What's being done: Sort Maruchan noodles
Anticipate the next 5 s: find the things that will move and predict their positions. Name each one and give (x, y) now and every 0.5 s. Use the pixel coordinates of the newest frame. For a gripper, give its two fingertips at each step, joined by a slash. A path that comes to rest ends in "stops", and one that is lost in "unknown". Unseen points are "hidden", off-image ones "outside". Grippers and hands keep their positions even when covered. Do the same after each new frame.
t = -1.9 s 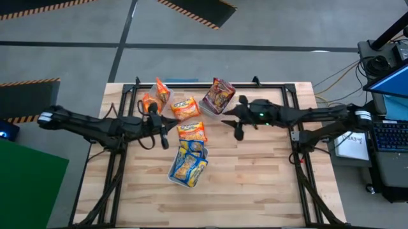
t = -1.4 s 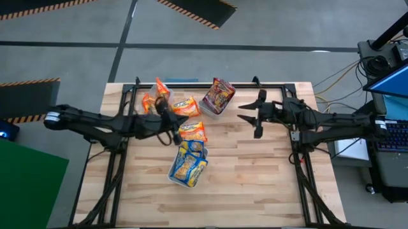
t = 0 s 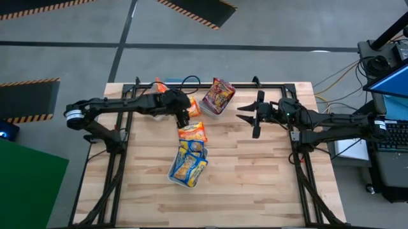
orange noodle packet: (186, 109) (186, 109) (185, 109) (185, 109) (183, 110) (183, 110) (183, 110) (183, 110) (183, 110) (183, 109) (182, 101)
robot's left gripper: (187, 106)/(189, 111) (187, 101)/(189, 108) (188, 100)/(190, 105) (187, 102)/(188, 106) (186, 103)/(186, 103) (186, 98)/(186, 98) (181, 96)/(185, 102) (185, 96)/(190, 104) (185, 99)/(189, 105) (187, 102)/(187, 103) (187, 94)/(187, 94)

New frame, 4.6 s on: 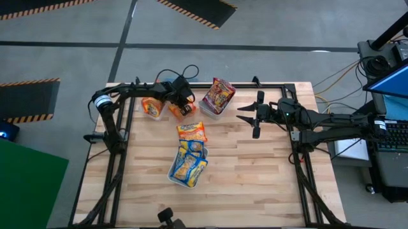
orange noodle packet: (182, 109) (182, 99) (173, 99) (164, 100) (157, 100) (156, 100) stops
robot's left gripper: (187, 102)/(187, 102) (186, 91)/(186, 91) (155, 83)/(155, 83) (151, 92)/(151, 92) (160, 101)/(160, 101) (159, 97)/(162, 99) (166, 101)/(168, 103) (163, 100)/(164, 101) (163, 101)/(164, 102) (174, 108)/(175, 110) (186, 118)/(187, 119)

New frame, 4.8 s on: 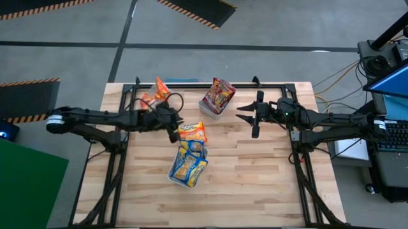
orange noodle packet: (192, 133) (192, 133) (192, 133) (192, 133) (192, 131) (191, 128) (189, 127) (189, 128) (191, 128) (191, 127) (188, 121)
robot's left gripper: (183, 119)/(184, 121) (190, 118)/(191, 120) (191, 116)/(191, 119) (192, 117)/(192, 124) (193, 121)/(193, 127) (190, 121)/(190, 122) (186, 113)/(186, 113) (186, 115)/(187, 121) (189, 119)/(190, 127) (189, 122)/(190, 124) (189, 116)/(189, 116)

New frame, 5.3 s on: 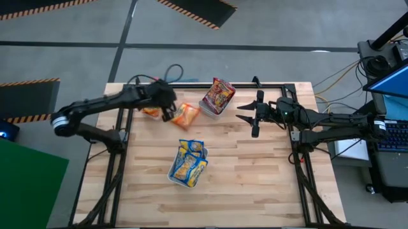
robot's left gripper: (174, 102)/(174, 102) (173, 103)/(174, 103) (175, 106)/(180, 111) (178, 105)/(184, 110) (181, 107)/(187, 112) (185, 110)/(185, 111) (180, 100)/(180, 100) (173, 107)/(173, 107) (174, 114)/(174, 114) stops
robot's right gripper: (236, 115)/(237, 108) (236, 115)/(237, 108) (236, 115)/(237, 108) (236, 115)/(237, 108) (236, 115)/(237, 109) (236, 115)/(237, 109) (236, 115)/(237, 109) (234, 106)/(236, 102) (206, 95)/(206, 95) (193, 101)/(193, 101) (189, 107)/(189, 107)

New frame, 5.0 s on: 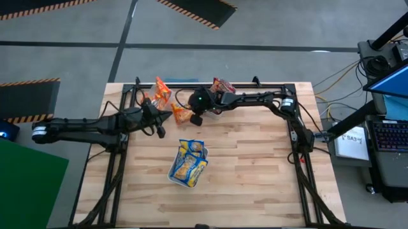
orange noodle packet: (186, 113) (188, 113) (194, 116) (202, 120) (210, 124) (221, 135) (226, 141) stops
robot's left gripper: (172, 112)/(172, 112) (173, 112)/(173, 112) (173, 112)/(173, 112) (173, 112)/(173, 112) (173, 112)/(173, 112) (174, 113)/(174, 113) (183, 117)/(183, 117) (196, 118)/(196, 118) (210, 122)/(210, 122) (215, 127)/(218, 132) (220, 129)/(224, 137)
robot's right gripper: (189, 107)/(189, 107) (190, 114)/(190, 114) (199, 120)/(199, 120) (214, 124)/(214, 124) (204, 121)/(204, 121) (223, 137)/(223, 137) (231, 141)/(231, 141) (234, 137)/(235, 137) stops

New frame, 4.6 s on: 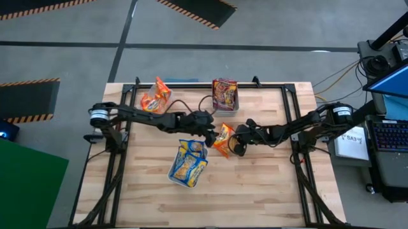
orange noodle packet: (225, 140) (224, 139) (225, 139) (225, 139) (226, 138) (208, 121) (171, 99) (152, 91) (149, 92) (147, 95) (146, 97)
robot's left gripper: (216, 128)/(219, 133) (220, 130)/(224, 136) (222, 132)/(227, 138) (226, 136)/(227, 138) (228, 136)/(228, 136) (213, 120)/(213, 120) (172, 85)/(172, 85) (149, 73)/(149, 73) (145, 82)/(145, 83) (156, 91)/(156, 91) (148, 87)/(150, 88)
robot's right gripper: (236, 140)/(236, 140) (235, 139)/(235, 139) (234, 139)/(234, 139) (233, 138)/(233, 138) (237, 129)/(237, 129) (239, 124)/(239, 124) stops

